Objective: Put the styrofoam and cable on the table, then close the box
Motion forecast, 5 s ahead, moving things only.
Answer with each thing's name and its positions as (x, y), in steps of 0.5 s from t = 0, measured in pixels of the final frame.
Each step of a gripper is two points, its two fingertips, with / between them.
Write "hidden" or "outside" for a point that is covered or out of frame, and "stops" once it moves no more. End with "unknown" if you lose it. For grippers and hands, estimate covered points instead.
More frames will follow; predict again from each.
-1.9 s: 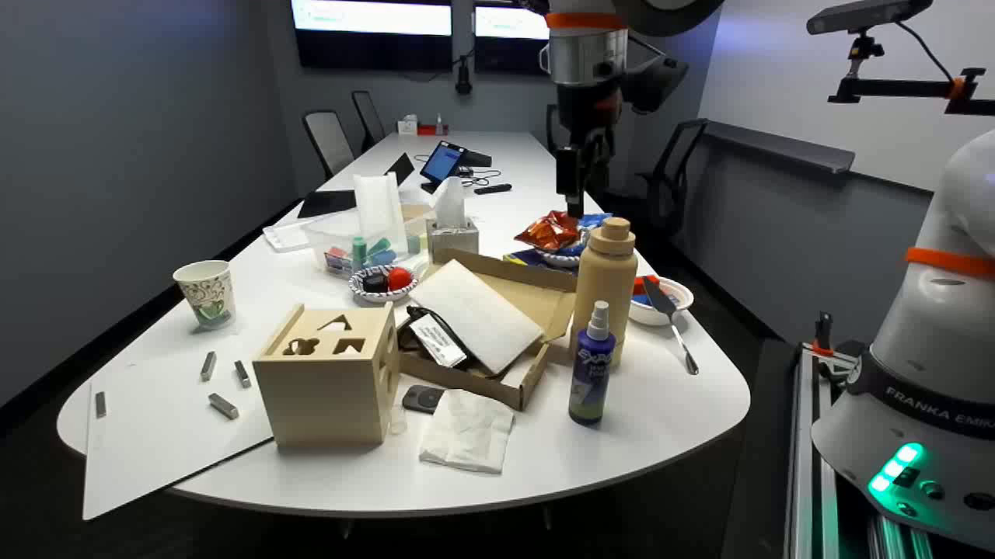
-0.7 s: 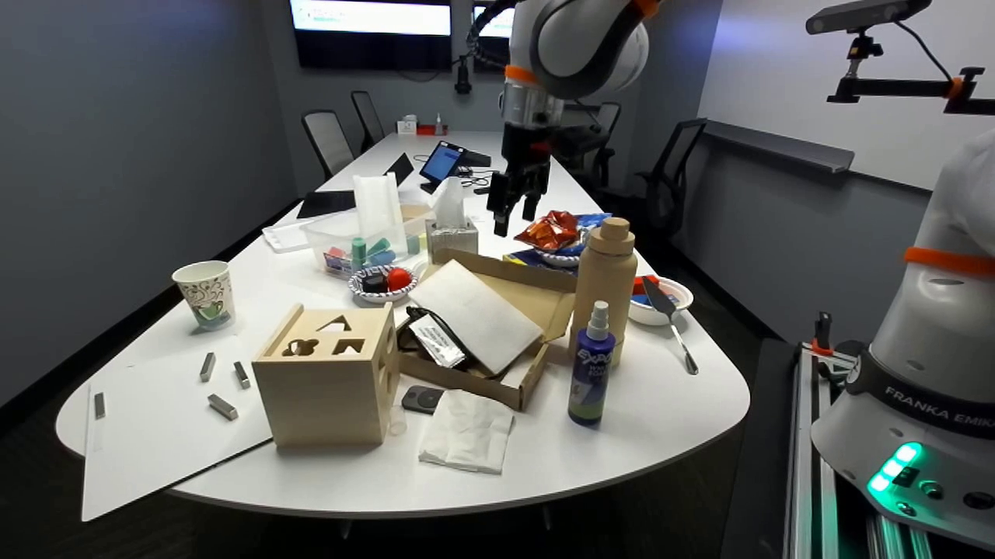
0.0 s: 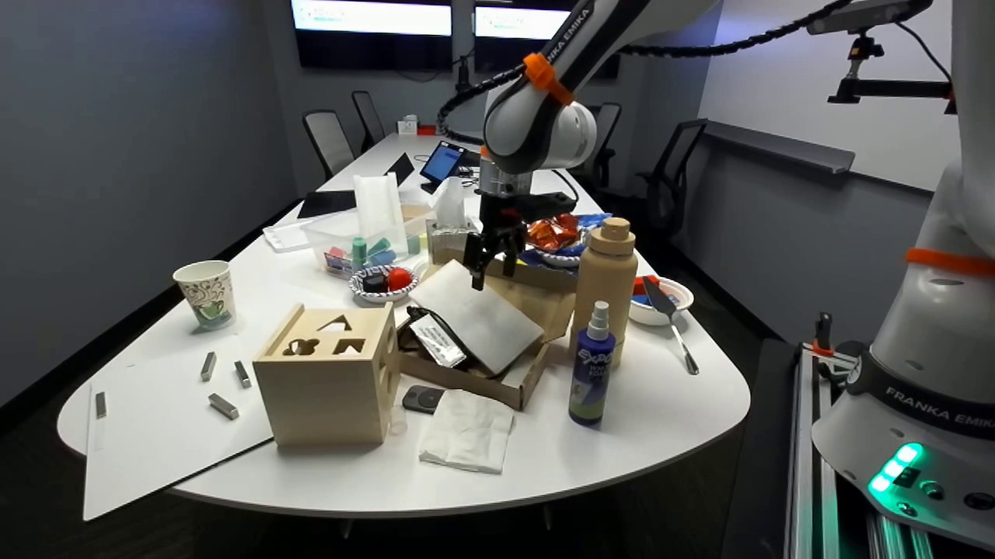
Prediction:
white styrofoam sheet: (476, 315) (476, 315) (476, 314) (476, 312) (474, 289) (438, 247) (382, 227) (344, 253) (330, 309) stops
gripper: (506, 277)/(479, 290) (495, 288)/(468, 297) (479, 300)/(460, 303) (470, 299)/(465, 299) (465, 277)/(462, 278) (431, 237)/(428, 238) (377, 217)/(373, 219) (339, 229)/(332, 234) (361, 223)/(337, 236) (449, 252)/(420, 268) (483, 305)/(448, 324)

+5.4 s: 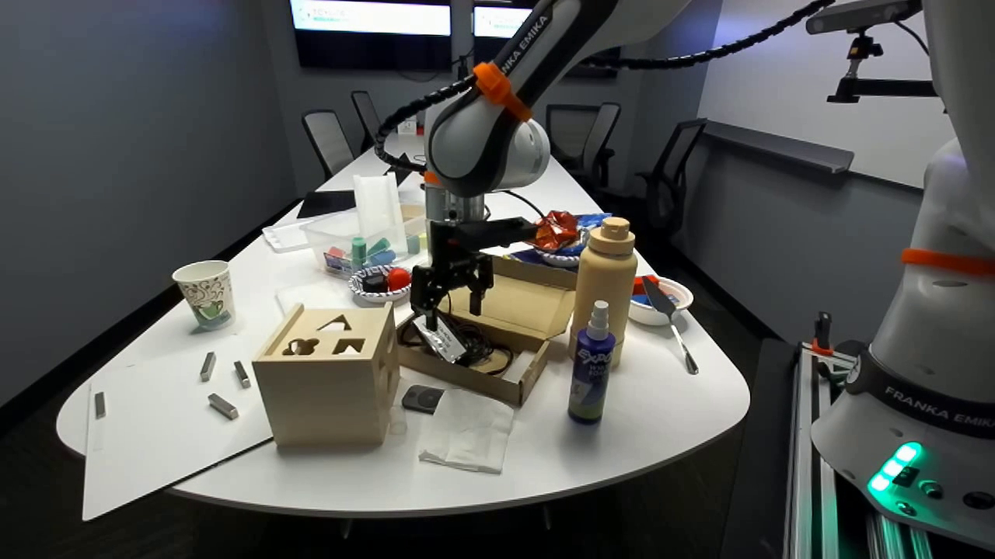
black cable with power adapter: (449, 339) (449, 339) (449, 339) (449, 339) (449, 339) (449, 338) (448, 330) (447, 322) (446, 309) (427, 253) (395, 185)
gripper: (474, 315)/(435, 330) (470, 324)/(431, 337) (462, 329)/(423, 340) (452, 333)/(413, 343) (450, 337)/(411, 345) (443, 344)/(411, 348) (437, 354)/(420, 356) (437, 350)/(425, 351) (433, 318)/(422, 319) (416, 264)/(405, 265) (379, 186)/(368, 187)

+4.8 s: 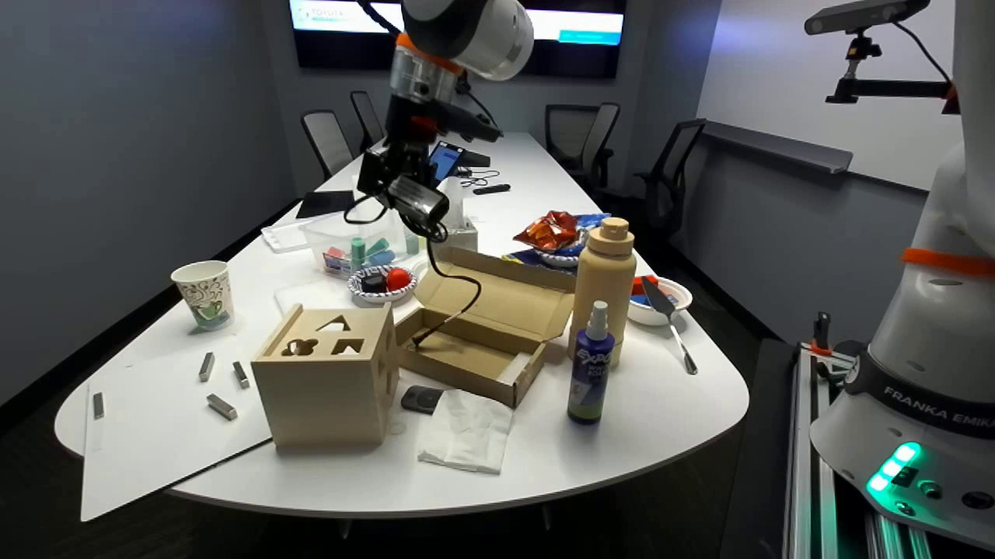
black cable with power adapter: (415, 219) (366, 137) (323, 96) (335, 169) (322, 224) (303, 276) (284, 328) stops
gripper: (398, 219)/(387, 220) (345, 133)/(334, 136) (307, 89)/(295, 93) (319, 169)/(309, 174) (303, 212)/(293, 216) (311, 227)/(291, 236) (347, 220)/(317, 233) (364, 206)/(334, 222) (412, 173)/(379, 190) (491, 182)/(462, 197) (522, 241)/(499, 251)

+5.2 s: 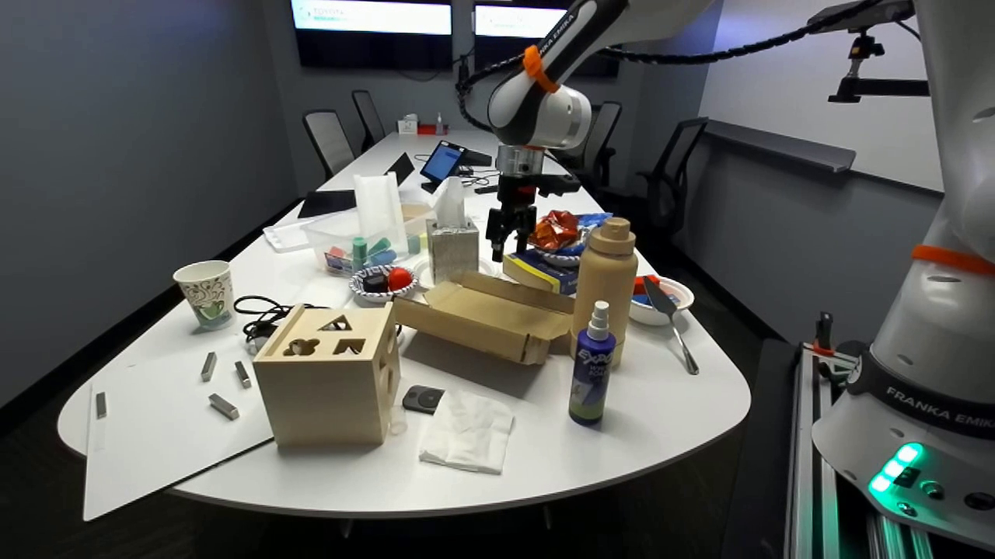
brown cardboard box: (488, 317) (488, 317) (488, 317) (484, 314) (479, 311) (469, 300) (466, 310) (461, 318) (455, 323) stops
gripper: (520, 255)/(499, 263) (518, 274)/(500, 282) (517, 282)/(500, 290) (514, 293)/(505, 298) (504, 277)/(503, 277) (494, 242)/(493, 243) (491, 243)/(490, 244) (473, 251)/(472, 253) (454, 258)/(453, 259) (428, 320)/(427, 322) (429, 334)/(419, 356)

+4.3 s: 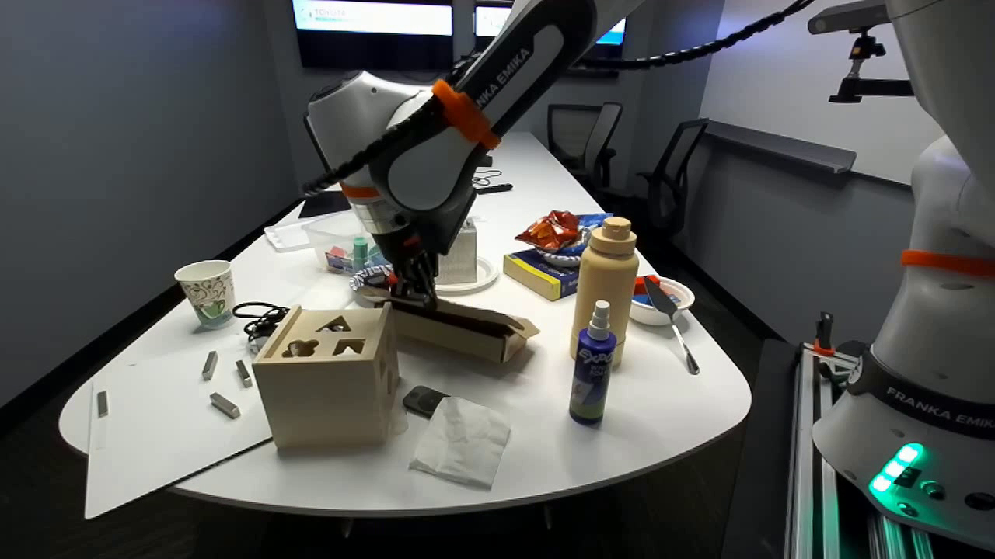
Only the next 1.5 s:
gripper: (433, 302)/(432, 304) (429, 330)/(421, 347) (429, 329)/(411, 359) (418, 284)/(397, 311)

